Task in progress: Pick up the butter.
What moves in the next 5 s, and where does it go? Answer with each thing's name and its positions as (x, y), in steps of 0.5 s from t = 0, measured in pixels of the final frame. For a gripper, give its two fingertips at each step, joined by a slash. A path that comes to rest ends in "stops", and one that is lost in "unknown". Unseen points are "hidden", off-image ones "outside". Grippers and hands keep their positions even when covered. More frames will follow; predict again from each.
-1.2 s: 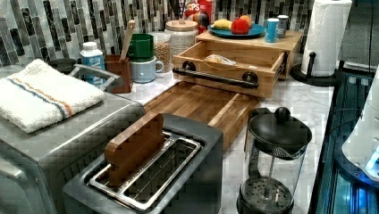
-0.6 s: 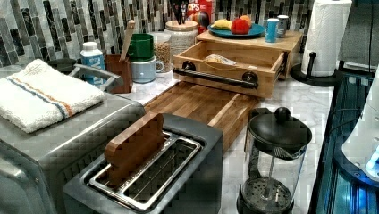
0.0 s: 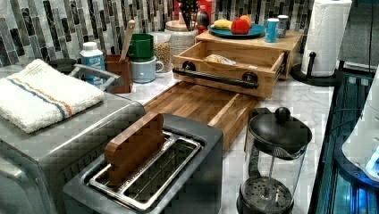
black two-finger gripper: (189, 31)/(194, 26) (202, 34)/(211, 28) (212, 35)/(229, 30) (210, 37)/(234, 33) (219, 35)/(248, 34) (232, 50)/(260, 50) (238, 63)/(266, 65) (237, 68)/(265, 71) (237, 69)/(265, 72) (238, 69)/(260, 71) (241, 68)/(254, 69)

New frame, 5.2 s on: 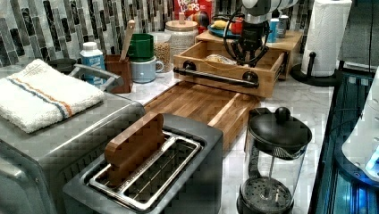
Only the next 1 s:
small white butter packet: (246, 69) (248, 68) (251, 59)
black two-finger gripper: (242, 67)/(251, 69) (243, 65)/(254, 67) (247, 55)/(258, 57)

